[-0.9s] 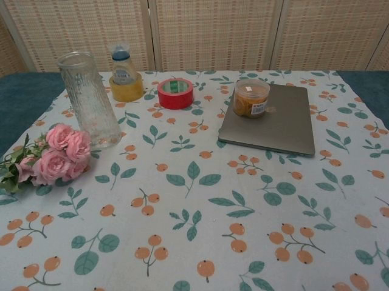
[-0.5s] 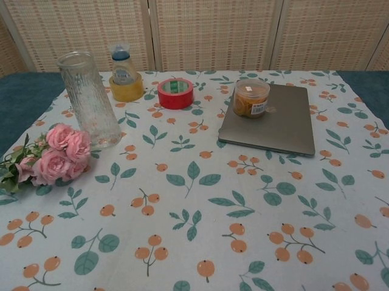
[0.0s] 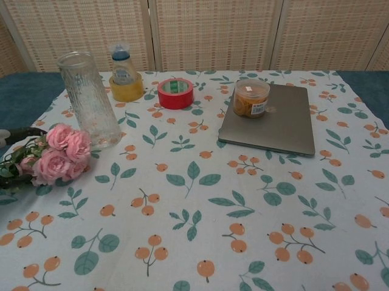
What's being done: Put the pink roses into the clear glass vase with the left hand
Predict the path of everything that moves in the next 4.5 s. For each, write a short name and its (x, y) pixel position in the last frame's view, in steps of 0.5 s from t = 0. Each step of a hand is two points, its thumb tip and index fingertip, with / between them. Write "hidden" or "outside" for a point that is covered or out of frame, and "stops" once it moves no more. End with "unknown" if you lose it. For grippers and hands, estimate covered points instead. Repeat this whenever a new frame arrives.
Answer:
pink rose bouquet: (44, 159) (50, 158) (38, 155) (18, 58) (24, 12) (56, 20) (70, 25) (74, 33) (66, 38) (63, 38)
left robot hand: (32, 177)/(46, 133) (52, 178)/(77, 133) (29, 164)/(51, 132) outside outside outside outside (66, 43)/(60, 22) (35, 55)/(25, 30) outside

